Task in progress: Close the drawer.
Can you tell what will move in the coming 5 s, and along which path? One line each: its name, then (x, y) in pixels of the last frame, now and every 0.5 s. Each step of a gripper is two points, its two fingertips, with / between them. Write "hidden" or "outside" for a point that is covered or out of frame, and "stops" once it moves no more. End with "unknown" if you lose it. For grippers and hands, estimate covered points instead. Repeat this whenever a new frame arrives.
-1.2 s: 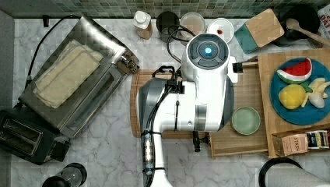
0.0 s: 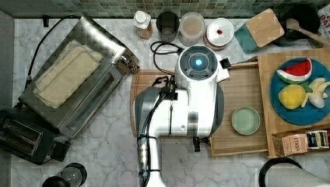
wooden drawer with black handle: (235, 110) (235, 110) (235, 110) (235, 110) (235, 110) (235, 110) (239, 109) (249, 108) (272, 106) (286, 104) (290, 104)
small green bowl: (245, 120) (245, 120) (245, 120) (245, 120) (245, 120) (245, 120) (250, 120) (258, 119) hidden hidden hidden
gripper: (191, 91)/(187, 89) (166, 90)/(161, 89) (155, 98)/(151, 98) (161, 104)/(156, 105) (168, 110)/(165, 111) (176, 107)/(172, 108) (193, 106)/(189, 107) (202, 105)/(198, 106) (224, 104)/(220, 105) (243, 100)/(239, 101) (244, 101)/(239, 101)

